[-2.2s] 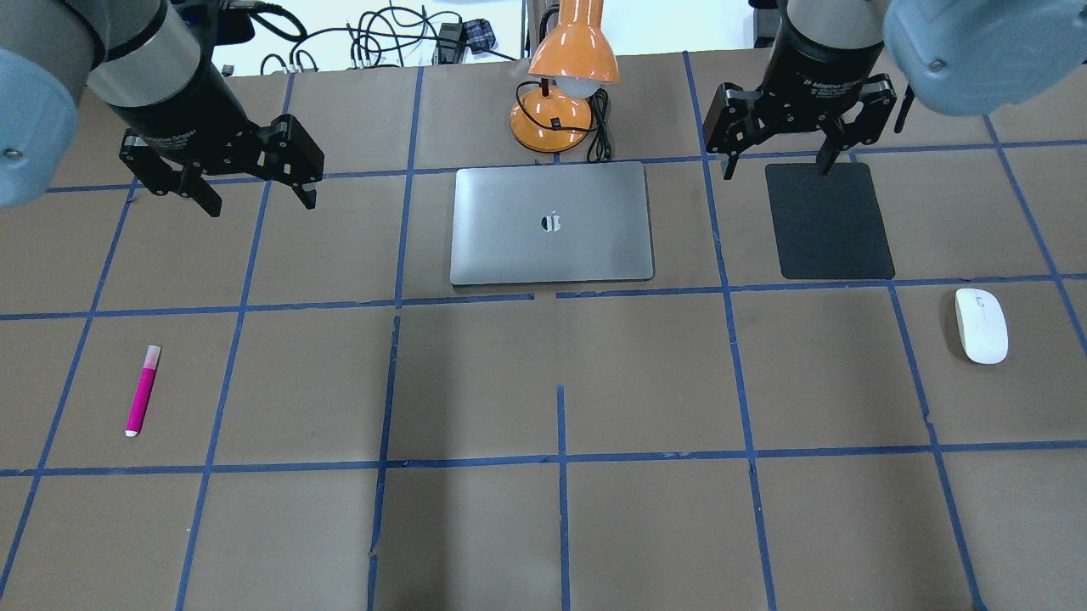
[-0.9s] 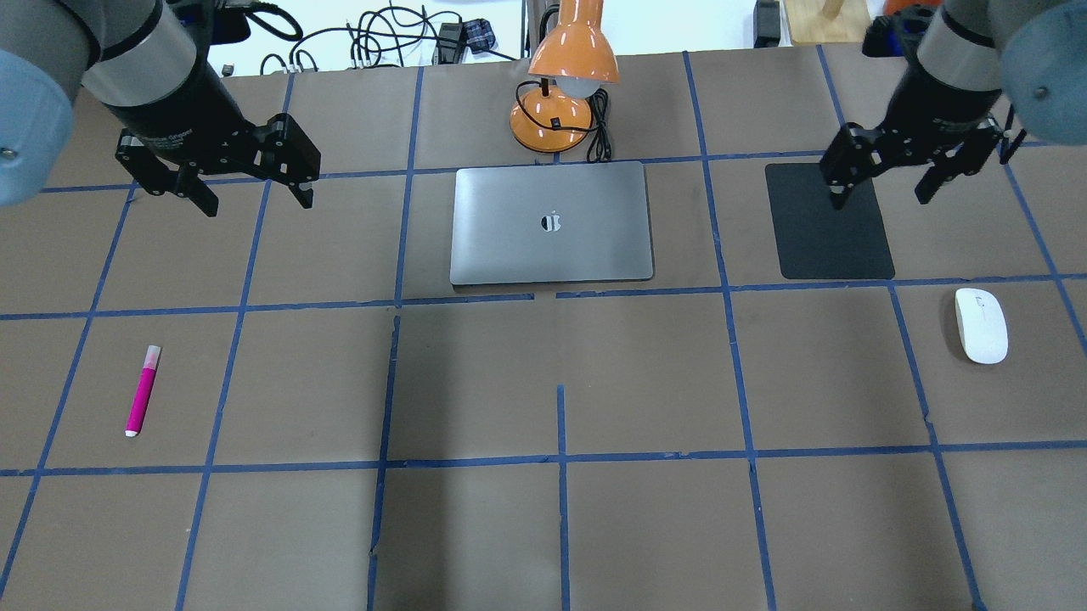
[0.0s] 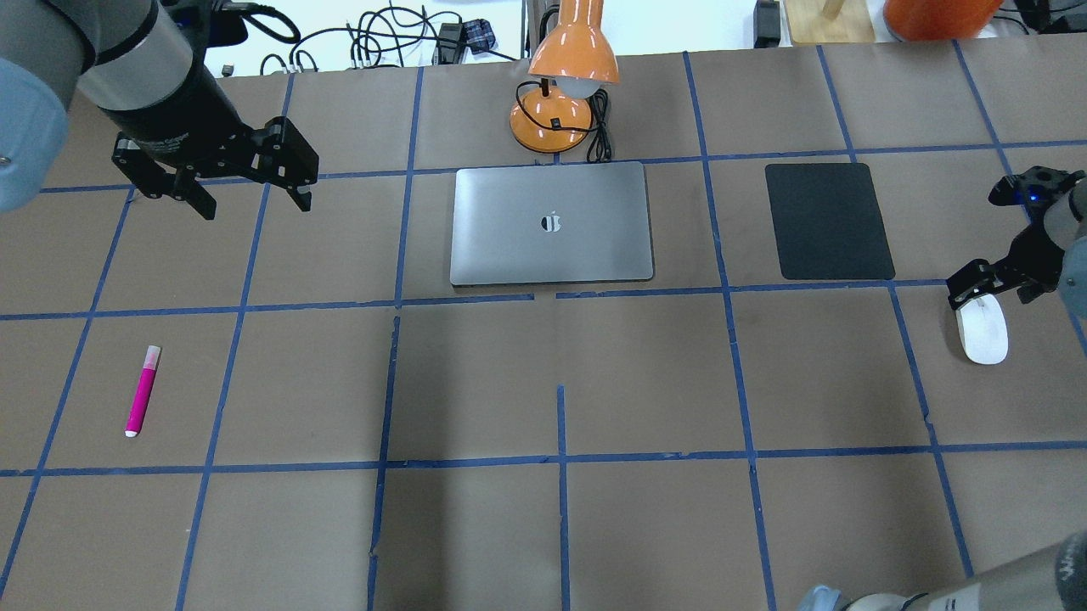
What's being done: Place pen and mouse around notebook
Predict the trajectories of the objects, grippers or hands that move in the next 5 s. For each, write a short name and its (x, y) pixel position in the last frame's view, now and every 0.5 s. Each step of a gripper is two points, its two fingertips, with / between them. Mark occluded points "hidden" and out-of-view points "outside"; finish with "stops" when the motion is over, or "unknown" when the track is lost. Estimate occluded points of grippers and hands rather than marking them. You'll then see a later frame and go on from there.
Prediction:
white computer mouse: (982, 326) (982, 326) (982, 326) (981, 325) (949, 251) (881, 229) (833, 218) stops
robot's right gripper: (957, 297)/(1022, 292) (950, 312)/(1012, 307) (949, 321)/(1007, 315) (958, 318)/(999, 315) (930, 249)/(973, 245) (832, 210)/(873, 207) (811, 211)/(850, 209) (804, 200)/(863, 196) (781, 176)/(851, 168) (738, 196)/(826, 186) (729, 186)/(818, 178)

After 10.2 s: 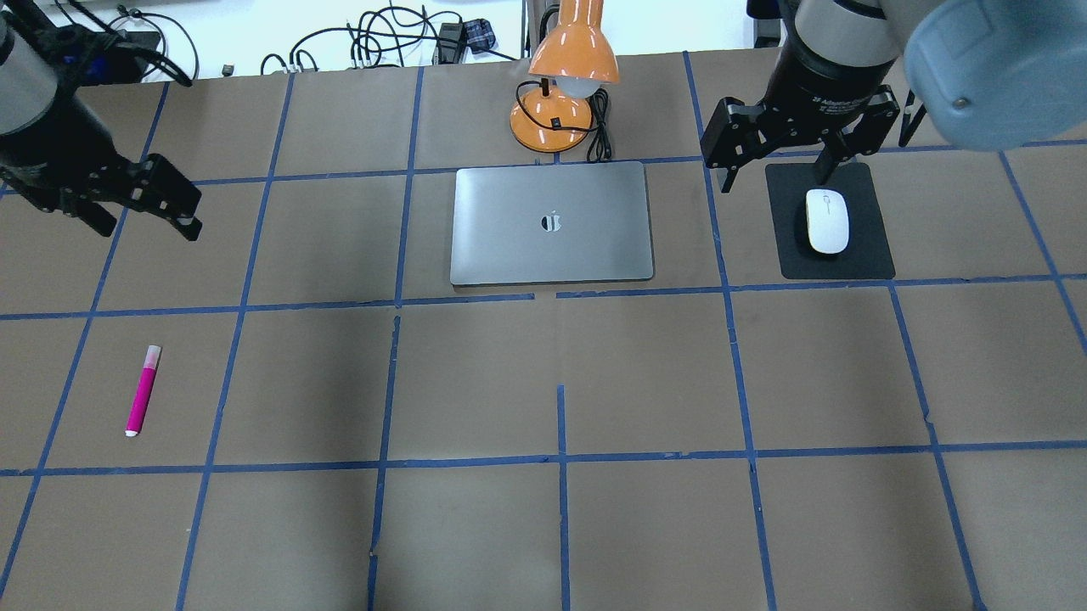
pink marker pen: (143, 390) (143, 390) (143, 390) (143, 390) (143, 390) (143, 389) (164, 374) (235, 342) (383, 317) (500, 335) (546, 343)
robot's left gripper: (114, 234)/(193, 238) (60, 326)/(123, 332) (103, 369)/(160, 376) (120, 387)/(172, 392) (130, 390)/(171, 393) (144, 391)/(154, 392) (154, 384)/(165, 381) (256, 345)/(266, 338) (386, 316)/(393, 307) (505, 338)/(508, 328) (556, 344)/(558, 333)

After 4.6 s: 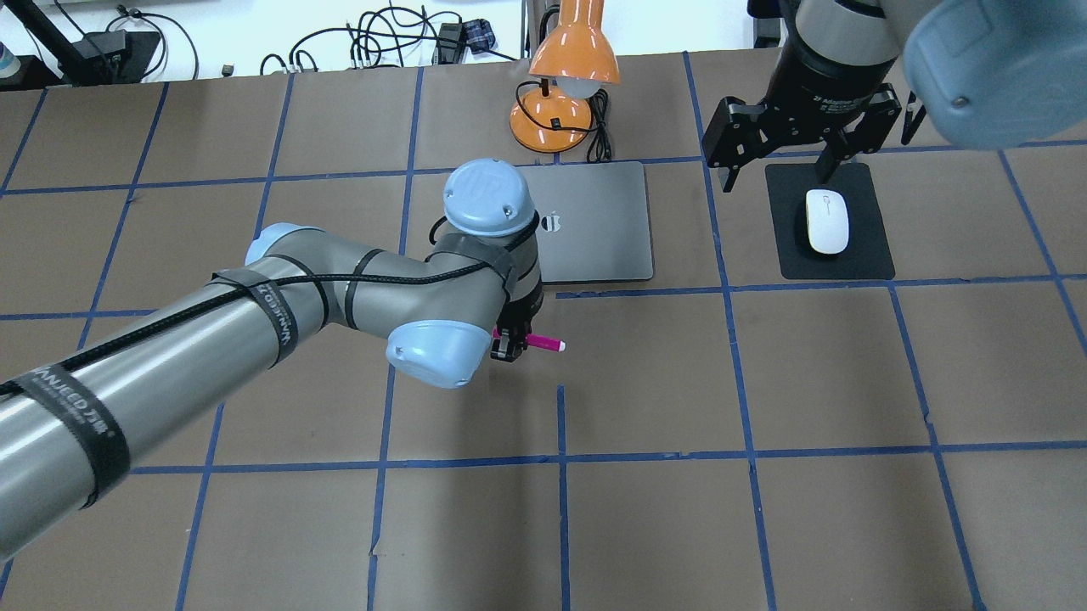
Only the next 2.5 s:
pink marker pen: (520, 338) (551, 344) (561, 350) stops
robot's left gripper: (518, 341)/(521, 331) (560, 345)/(562, 335) (558, 364)/(564, 334) (529, 352)/(557, 299) (429, 300)/(497, 271) (297, 220)/(377, 212)
robot's right gripper: (728, 183)/(815, 176) (732, 183)/(820, 176) (744, 177)/(832, 173) (744, 162)/(833, 159) (729, 148)/(819, 149) (719, 158)/(809, 158)

